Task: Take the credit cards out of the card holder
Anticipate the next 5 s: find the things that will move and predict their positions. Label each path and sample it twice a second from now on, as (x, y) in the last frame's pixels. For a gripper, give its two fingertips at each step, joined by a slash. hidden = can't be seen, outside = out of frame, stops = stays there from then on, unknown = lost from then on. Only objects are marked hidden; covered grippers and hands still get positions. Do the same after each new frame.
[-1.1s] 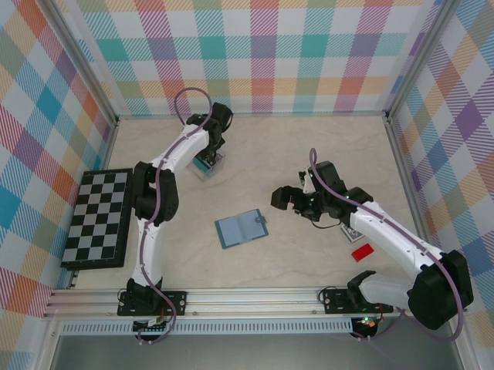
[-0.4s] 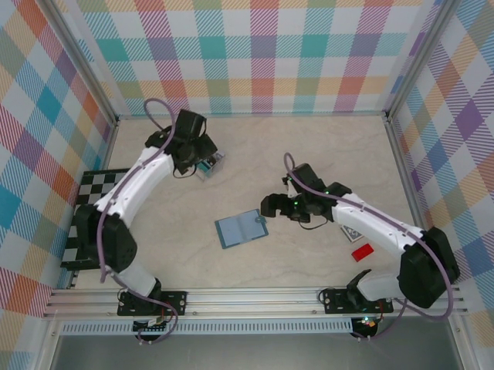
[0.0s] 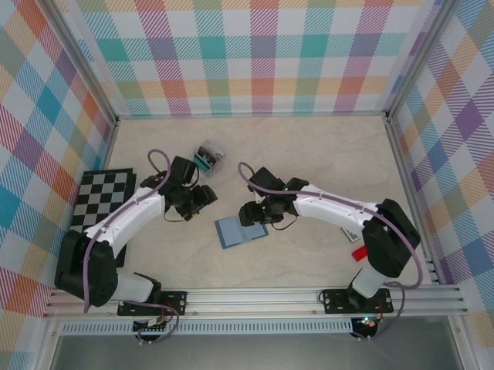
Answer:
yellow card: (196, 212) (210, 226) (216, 230) (220, 229) (226, 227) (230, 224) hidden hidden hidden hidden (181, 187)
robot's left gripper: (198, 211)/(212, 201) (216, 226)/(221, 221) (220, 231)/(224, 227) (223, 230)/(227, 227) (234, 228)/(234, 228) (235, 222)/(237, 221) (213, 194)/(229, 186) (164, 171)/(194, 161) (140, 197)/(169, 188) (141, 193)/(169, 187) (153, 187)/(179, 184)
robot's right gripper: (245, 220)/(261, 218) (248, 230)/(260, 228) (249, 232)/(262, 230) (248, 232)/(262, 230) (250, 232)/(260, 231) (250, 232)/(260, 231) (248, 207)/(270, 205) (291, 167)/(323, 166) (332, 184)/(361, 187) (329, 182)/(357, 184) (329, 175)/(355, 176)

